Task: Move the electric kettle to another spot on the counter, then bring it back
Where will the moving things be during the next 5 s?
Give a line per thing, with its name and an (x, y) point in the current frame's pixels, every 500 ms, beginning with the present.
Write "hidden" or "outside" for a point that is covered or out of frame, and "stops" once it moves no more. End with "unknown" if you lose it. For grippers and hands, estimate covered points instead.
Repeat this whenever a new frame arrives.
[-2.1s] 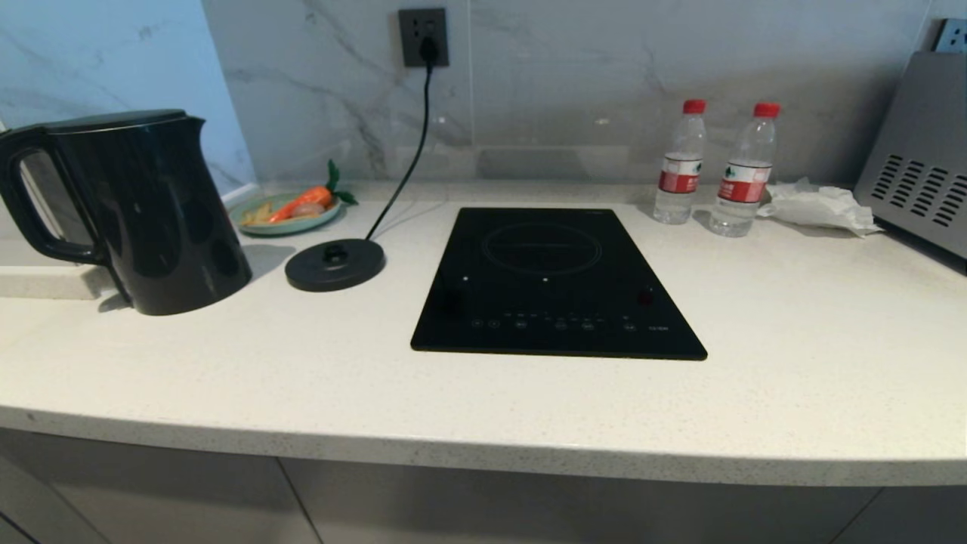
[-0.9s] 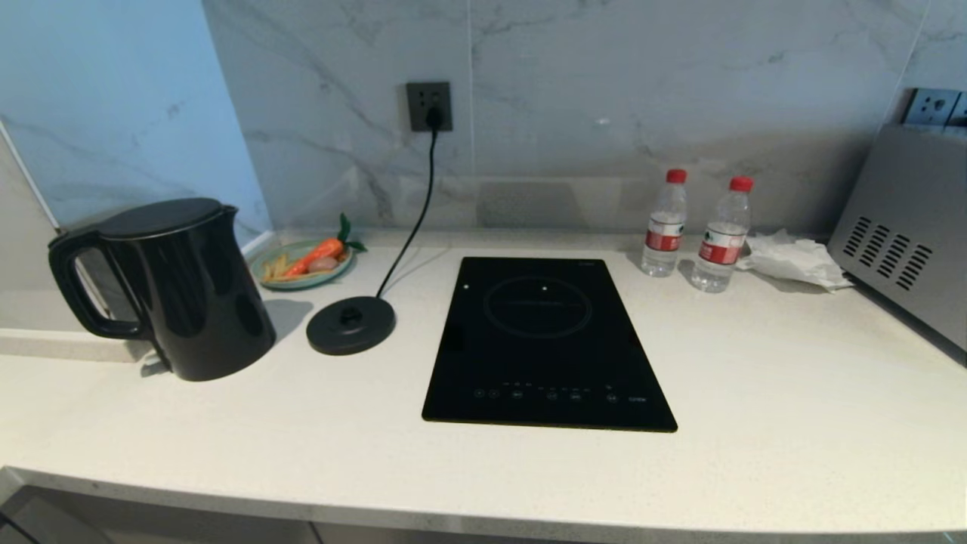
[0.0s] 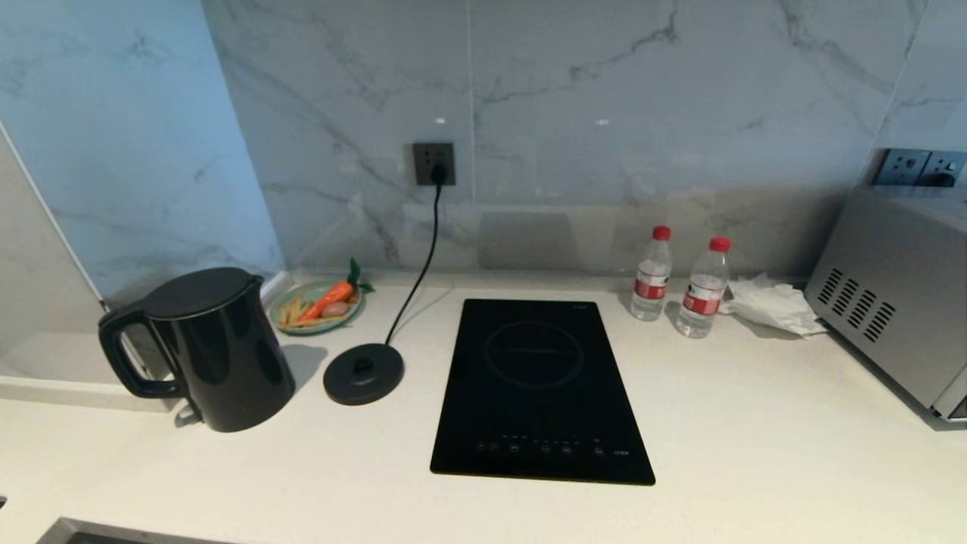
black electric kettle: (208, 348) (204, 348) (199, 349) (190, 346) (169, 337) (156, 331) stops
round black corded kettle base: (364, 373) (362, 373) (361, 372) (357, 368) (351, 359) (346, 352) stops
robot's left gripper: outside outside outside outside outside outside outside (15, 482) (91, 412) (81, 425) (89, 405)

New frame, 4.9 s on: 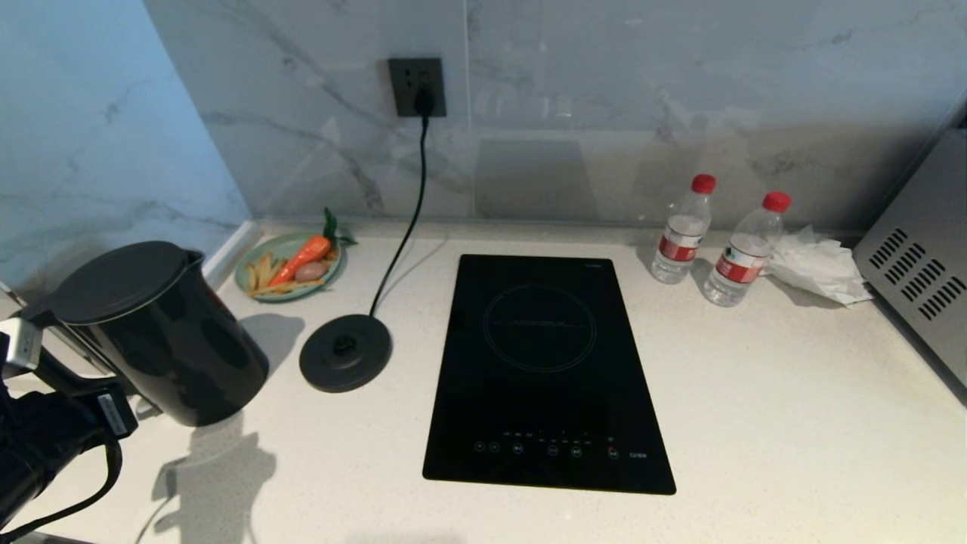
robot's left gripper: (88, 404) (59, 406) (39, 393) (13, 402) (23, 399) (22, 397) (20, 378) (22, 374) (17, 368) (3, 358) (2, 353)

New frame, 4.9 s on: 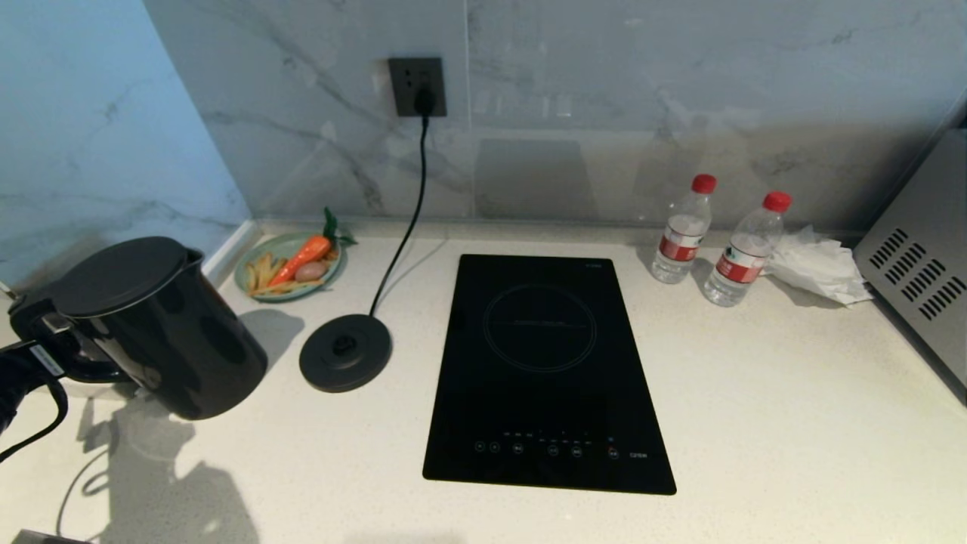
black electric kettle: (154, 325) (154, 325) (152, 324) (145, 323) (139, 320) (149, 333) (166, 347) (184, 335) (187, 329) (181, 319) (195, 312)
robot's left gripper: (7, 356) (2, 348) (14, 343) (13, 344) (7, 338) (21, 353) (27, 364) (56, 352) (57, 332) (47, 319) (64, 310)

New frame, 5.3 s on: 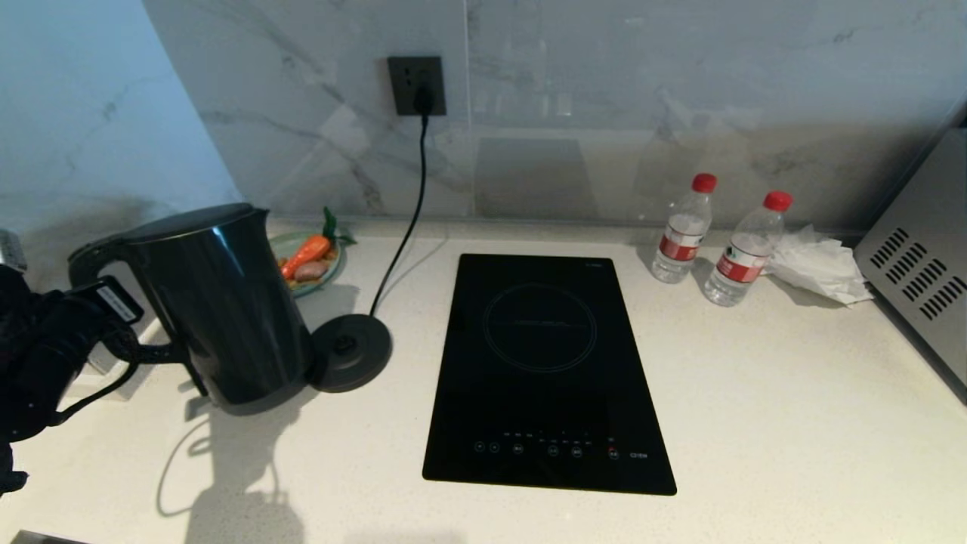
black electric kettle: (208, 308) (226, 309) (243, 304) (260, 296) (276, 288) (289, 283) (295, 283) (301, 283) (306, 285) (311, 291) (311, 294)
robot's left gripper: (74, 297) (91, 292) (111, 287) (122, 278) (153, 267) (178, 267) (197, 268) (200, 283) (209, 297) stops

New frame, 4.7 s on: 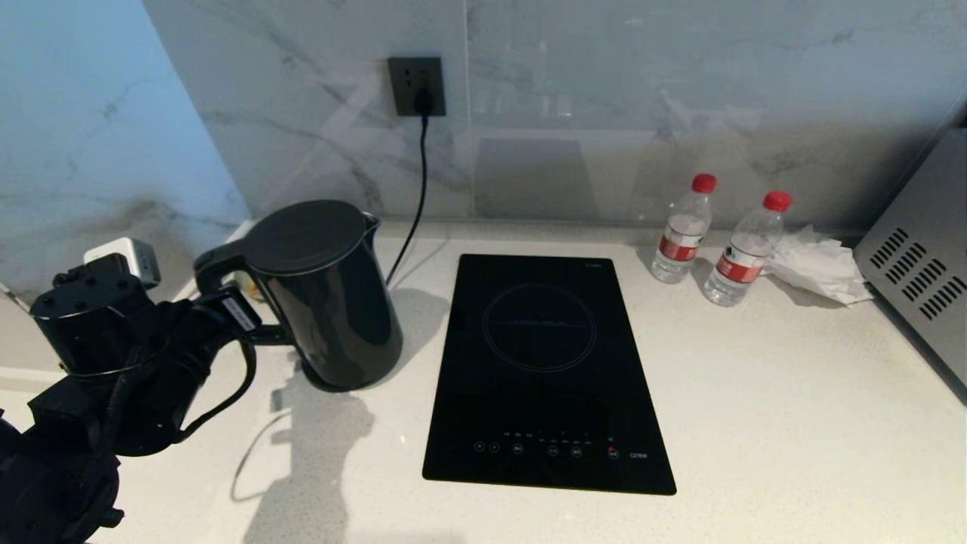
black electric kettle: (313, 293) (310, 295) (313, 295) (317, 291) (310, 289) (302, 289) (298, 292) (297, 295) (328, 302) stops
round black corded kettle base: (346, 352) (346, 352) (346, 352) (346, 352) (346, 352) (342, 351) (340, 351) (341, 352) (369, 360) stops
robot's left gripper: (209, 301) (200, 304) (212, 300) (221, 294) (207, 295) (196, 287) (193, 292) (195, 316) (229, 334) (232, 338) (219, 340)

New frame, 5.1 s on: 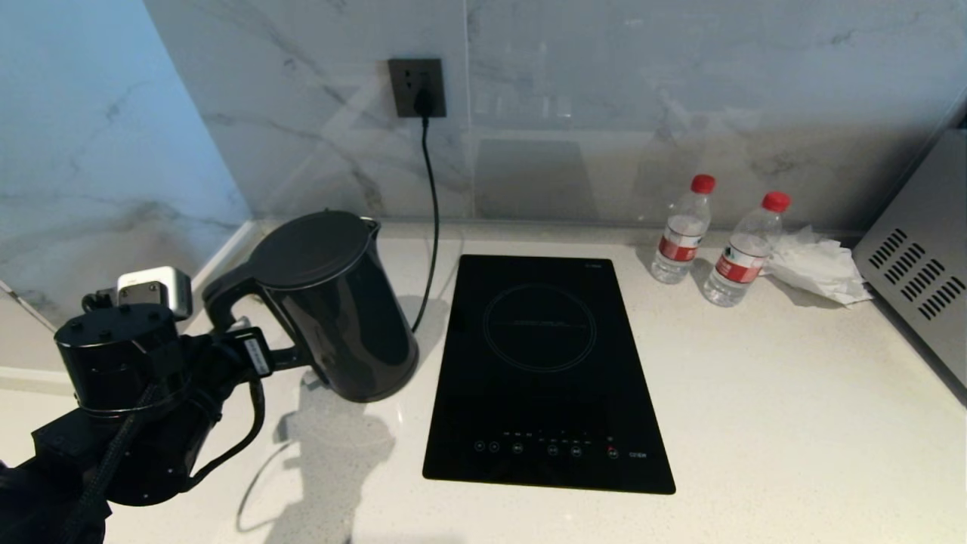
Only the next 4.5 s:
robot's left gripper: (219, 341) (222, 333) (237, 341) (239, 373) (235, 420) (251, 422) (247, 412) (245, 406) (264, 408) (245, 417)

